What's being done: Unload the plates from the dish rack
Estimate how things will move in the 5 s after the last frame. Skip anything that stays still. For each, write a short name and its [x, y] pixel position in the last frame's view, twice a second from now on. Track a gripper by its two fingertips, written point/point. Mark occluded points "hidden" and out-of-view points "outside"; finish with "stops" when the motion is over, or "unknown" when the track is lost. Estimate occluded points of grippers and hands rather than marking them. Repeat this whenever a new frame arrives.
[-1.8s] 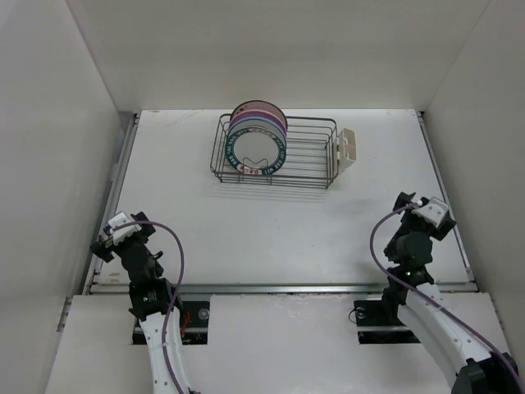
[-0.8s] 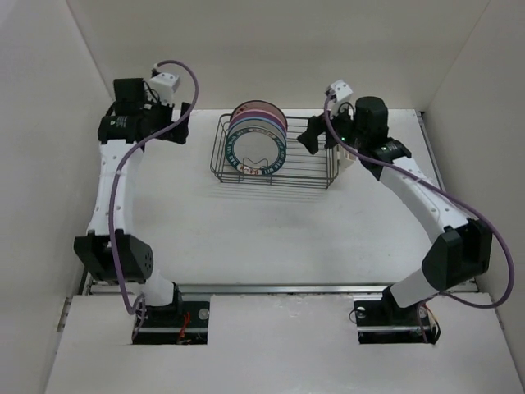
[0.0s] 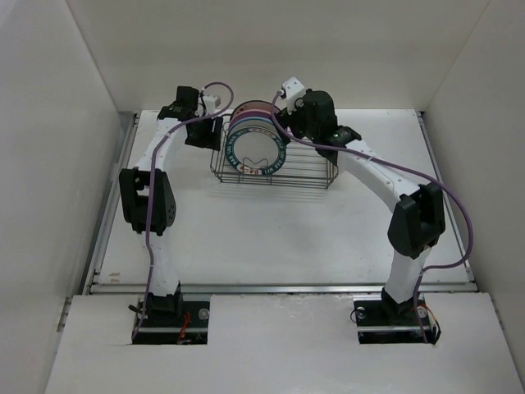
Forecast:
white plate with green lettered rim: [255, 151] [255, 151] [252, 146] [257, 136] [252, 196] [250, 227] [250, 234] stops
robot's left gripper: [205, 146]/[219, 149] [215, 152]/[217, 152] [213, 150]/[215, 150] [214, 151]/[216, 151] [215, 152]/[216, 151] [212, 155]/[219, 154] [214, 129]/[224, 133] [231, 122]/[238, 126] [234, 127]/[237, 130] [225, 130]/[238, 136] [199, 129]/[214, 132]
robot's right gripper: [279, 128]/[301, 112] [262, 139]/[267, 133] [264, 135]/[265, 134] [277, 105]/[278, 104] [263, 180]/[263, 178] [258, 214]/[259, 212] [251, 206]/[266, 189] [314, 132]/[343, 133] [325, 154]/[348, 157] [329, 136]/[342, 137] [325, 137]/[343, 137]

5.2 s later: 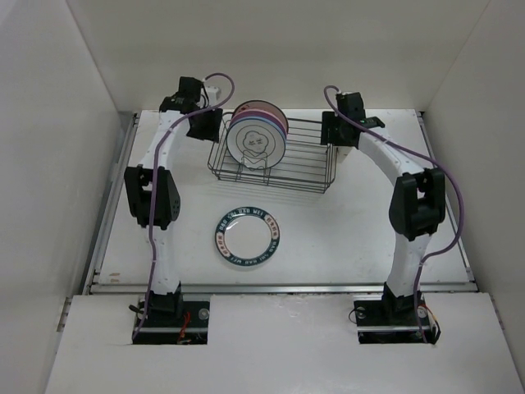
white plate with thin dark rim: [256, 144] [257, 144] [258, 143] [258, 142] [258, 142] [256, 141] [256, 134] [261, 112] [257, 142] [252, 213] [245, 236]
robot's left gripper: [206, 139]/[218, 141] [219, 156]/[220, 155] [221, 156]/[223, 155] [221, 156]/[223, 155] [221, 156]/[223, 155] [220, 156]/[222, 155] [220, 152]/[222, 152] [218, 155]/[220, 154] [219, 157]/[221, 156] [215, 161]/[221, 160] [217, 130]/[234, 136]
robot's right gripper: [324, 141]/[342, 142] [323, 141]/[341, 141] [307, 121]/[323, 117] [315, 139]/[327, 137] [280, 143]/[287, 140] [276, 139]/[281, 137] [277, 132]/[277, 132] [288, 115]/[288, 114] [281, 146]/[282, 145] [268, 203]/[270, 201] [266, 200]/[280, 185]

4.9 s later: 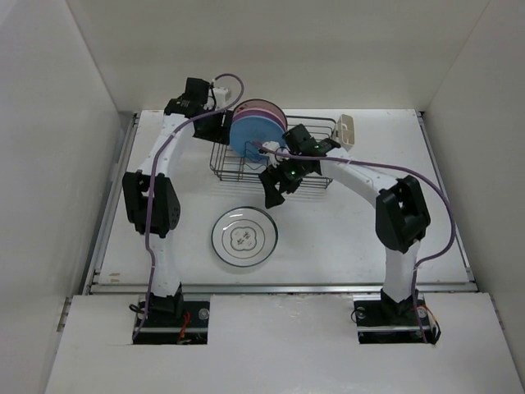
blue plate: [257, 139] [257, 139] [259, 135] [261, 134] [262, 134] [265, 138] [265, 140] [263, 137] [265, 139] [269, 134] [268, 121]
pink plate: [258, 132] [258, 132] [258, 132] [258, 131] [259, 131] [259, 135] [258, 136] [258, 133] [259, 136] [264, 143] [265, 144]
wire dish rack with cutlery holder: [277, 150] [277, 150] [277, 150] [278, 150] [280, 150] [281, 152] [281, 153] [279, 151] [280, 156] [285, 163] [285, 163]
robot's left gripper: [214, 139]/[229, 143] [232, 124]/[242, 129] [235, 128]/[236, 129] [233, 132]/[235, 132] [234, 132]/[236, 132] [240, 128]/[241, 129] [239, 128]/[240, 129] [212, 123]/[233, 128] [218, 159]/[222, 159] [228, 164]/[229, 164] [228, 164]/[230, 164]
robot's right gripper: [266, 206]/[279, 192] [284, 174]/[304, 160] [295, 169]/[317, 159] [298, 162]/[321, 153] [294, 150]/[317, 142] [287, 149]/[308, 142] [279, 132]/[295, 126] [285, 132]/[287, 132] [287, 133]/[288, 132] [292, 134]/[293, 132] [296, 115]/[298, 114]

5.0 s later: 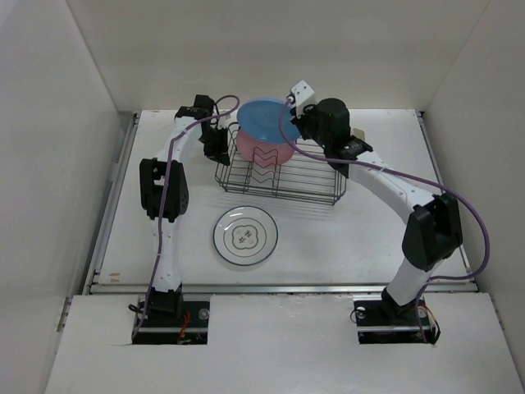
blue plate: [268, 121] [261, 156] [281, 221] [305, 219] [309, 223] stops
pink plate: [265, 144] [265, 144] [265, 144] [260, 138] [258, 135] [258, 134] [258, 134] [257, 134] [255, 130] [254, 128] [259, 130]
plate with orange sunburst pattern: hidden [267, 134] [267, 134] [261, 130] [258, 126] [258, 126] [258, 126] [257, 126] hidden hidden [258, 128]
wire dish rack with cutlery holder: [285, 163] [285, 163] [285, 163] [283, 155] [281, 151] [281, 150] [281, 150] [281, 150] [279, 151] [277, 152] [276, 155]
robot's right gripper: [296, 116]/[298, 114] [287, 145]/[288, 144] [306, 215]/[307, 214] [333, 224]/[335, 224] [335, 227]/[340, 228] [324, 211]/[348, 212] [312, 146]/[339, 138] [274, 115]/[296, 105] [271, 118]/[274, 117] [276, 118]/[277, 117] [282, 120]/[283, 119]

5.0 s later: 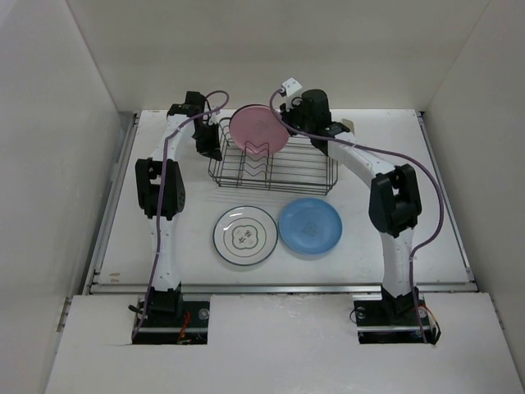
pink plate: [259, 130] [253, 97] [277, 147] [303, 219] [310, 223] [310, 223] [310, 230] stops
plate with orange sunburst pattern: [258, 128] [258, 128] [258, 128] [258, 128] [258, 128] [258, 128] [258, 102] [259, 118] [255, 215] [248, 237] [248, 237]
robot's left gripper: [220, 159]/[221, 159] [220, 159]/[221, 159] [220, 159]/[222, 159] [220, 159]/[222, 159] [220, 159]/[222, 159] [220, 159]/[222, 159] [218, 158]/[220, 157] [223, 156]/[224, 156] [216, 158]/[224, 156] [216, 155]/[231, 154] [170, 133]/[197, 130]
robot's right gripper: [282, 120]/[283, 119] [283, 83]/[284, 82] [303, 125]/[304, 125] [331, 213]/[332, 213] [316, 181]/[339, 169] [267, 120]/[287, 109] [273, 102]/[274, 101] [275, 109]/[276, 108] [267, 213]/[269, 210] [258, 216]/[268, 200] [349, 133]/[384, 134]

